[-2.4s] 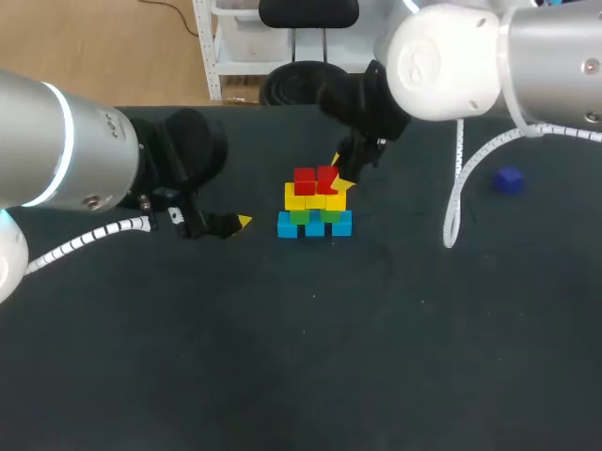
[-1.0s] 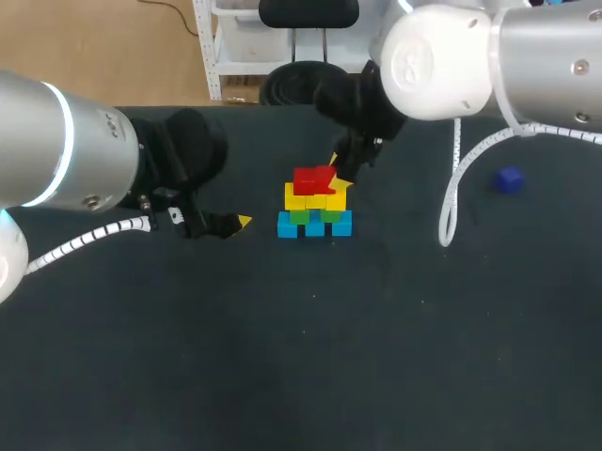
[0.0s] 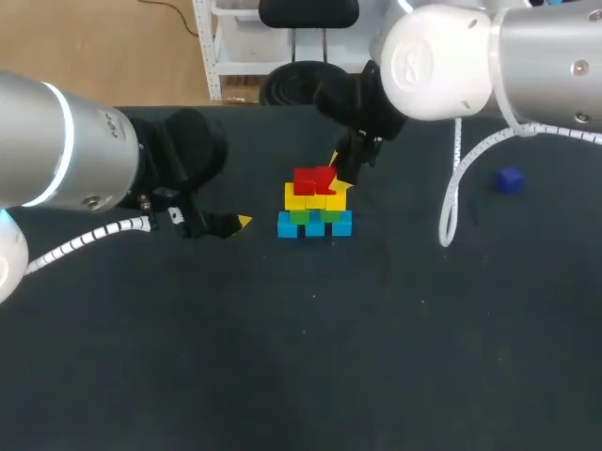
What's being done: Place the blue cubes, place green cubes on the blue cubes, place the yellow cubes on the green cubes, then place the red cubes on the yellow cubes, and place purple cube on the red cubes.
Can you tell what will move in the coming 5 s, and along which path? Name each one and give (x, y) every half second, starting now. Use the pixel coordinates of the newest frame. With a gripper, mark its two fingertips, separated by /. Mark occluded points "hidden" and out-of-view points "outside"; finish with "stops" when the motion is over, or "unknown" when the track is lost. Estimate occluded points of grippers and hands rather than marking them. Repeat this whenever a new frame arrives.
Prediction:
robot's right gripper: (335, 189)/(335, 172) (341, 186)/(340, 169) (368, 185)/(368, 170) (435, 190)/(426, 153) (484, 182)/(472, 143) (536, 175)/(517, 138) (548, 174)/(513, 143) (539, 180)/(510, 148) (536, 191)/(504, 159) (532, 191)/(501, 160) (521, 184)/(504, 168)

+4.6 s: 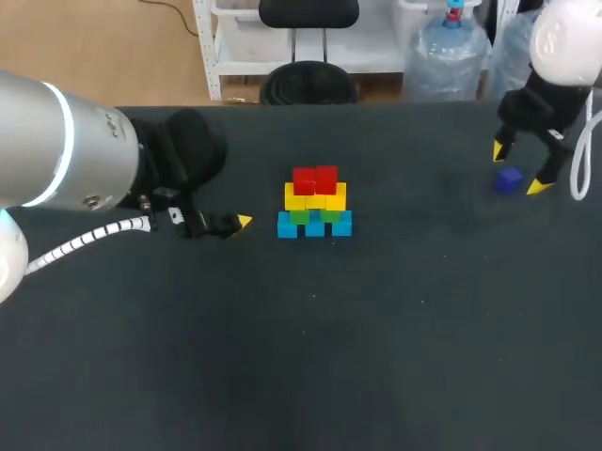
purple cube: (509, 180) (509, 180) (505, 168) (498, 156) (478, 148) (448, 147) (412, 151) (376, 155) (350, 158) (332, 160) (319, 163)
robot's right gripper: (531, 191)/(500, 160) (520, 183)/(505, 169) (519, 176)/(509, 166) (508, 157)/(502, 146) (492, 144)/(486, 131) (455, 149)/(451, 134) (415, 160)/(413, 145) (378, 163)/(376, 150) (354, 162)/(352, 149) (332, 165)/(329, 152) (324, 167)/(322, 154)

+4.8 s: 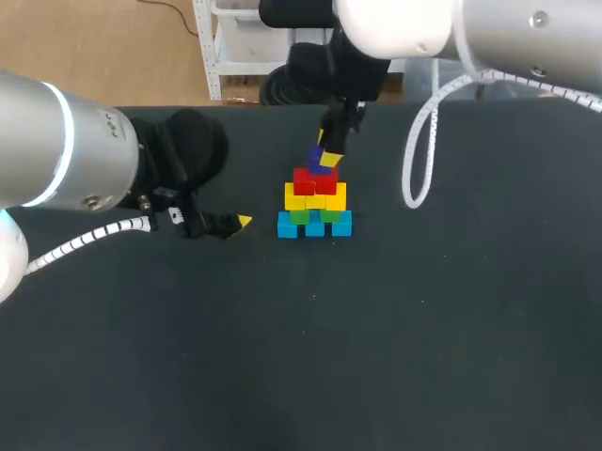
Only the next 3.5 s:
robot's right gripper: (327, 164)/(325, 151) (322, 169)/(320, 156) (323, 168)/(321, 155) (322, 169)/(320, 157) (322, 169)/(320, 157) (322, 170)/(320, 157) (322, 178)/(318, 150) (334, 164)/(333, 129)

